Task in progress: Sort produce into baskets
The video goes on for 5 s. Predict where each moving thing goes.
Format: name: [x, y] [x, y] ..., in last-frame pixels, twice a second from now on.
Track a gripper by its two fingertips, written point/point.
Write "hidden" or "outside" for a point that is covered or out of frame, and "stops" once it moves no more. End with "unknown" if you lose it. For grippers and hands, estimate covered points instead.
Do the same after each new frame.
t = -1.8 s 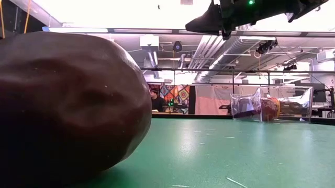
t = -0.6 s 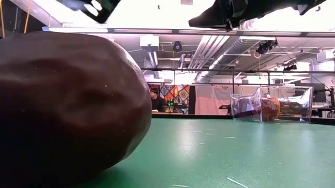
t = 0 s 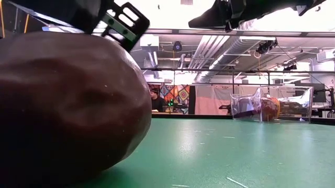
dark red apple: [63, 109] [72, 108] [64, 108] [65, 108] [63, 105] [96, 95] [37, 95] [35, 96] [33, 97] [42, 104] [73, 92]
robot's left gripper: [82, 1]/[82, 1] [121, 33]/[121, 33] [118, 0]/[118, 0] [81, 13]/[81, 13] [79, 8]/[79, 8] [138, 48]/[138, 48] [158, 57]/[158, 57] [80, 15]/[80, 15] outside outside [122, 16]/[122, 16]

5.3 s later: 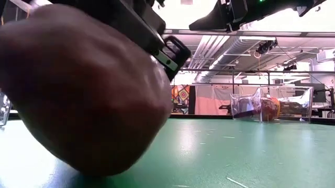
dark red apple: [85, 90] [123, 99] [130, 100] [130, 100] [130, 100] [132, 101] [135, 104] [173, 63] [234, 43] [265, 62] [282, 86]
robot's left gripper: [149, 31]/[149, 31] [178, 50]/[178, 50] [171, 17]/[171, 17] outside outside outside outside [105, 2]/[105, 2] [114, 14]/[114, 14] [122, 16]/[122, 16] [127, 21]/[127, 21]
robot's right gripper: [190, 28]/[190, 28] [190, 28]/[190, 28] [192, 37]/[192, 37] [167, 23]/[170, 36] outside/[163, 28] [92, 9]/[144, 51] [121, 98]/[154, 93] [150, 45]/[169, 54] [220, 33]/[230, 33] [270, 65]/[283, 64] [273, 84]/[286, 83]

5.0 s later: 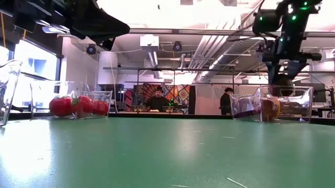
dark red apple: [282, 86] [287, 101] [288, 108] stops
robot's left gripper: [127, 21]/[127, 21] [127, 20]/[127, 20] [123, 28]/[123, 28] [129, 32]/[125, 28] [142, 27]/[142, 27] [149, 25]/[149, 25] [134, 32]/[134, 32] [108, 39]/[108, 39] [98, 43]/[98, 43] [88, 42]/[88, 42] [89, 43]/[89, 43]
robot's right gripper: [273, 84]/[286, 83] [279, 99]/[292, 99] [277, 108]/[293, 107] [266, 92]/[281, 91] [235, 79]/[235, 79] [221, 66]/[221, 66] [235, 77]/[235, 77] [243, 71]/[243, 71] [247, 71]/[247, 71] [251, 57]/[251, 57] [252, 42]/[252, 42]

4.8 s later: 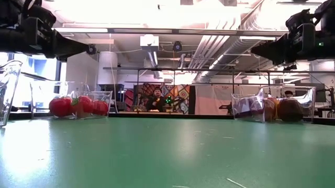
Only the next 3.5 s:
robot's right gripper: [251, 51]/[251, 51] [255, 45]/[255, 45] [255, 61]/[255, 61] stops

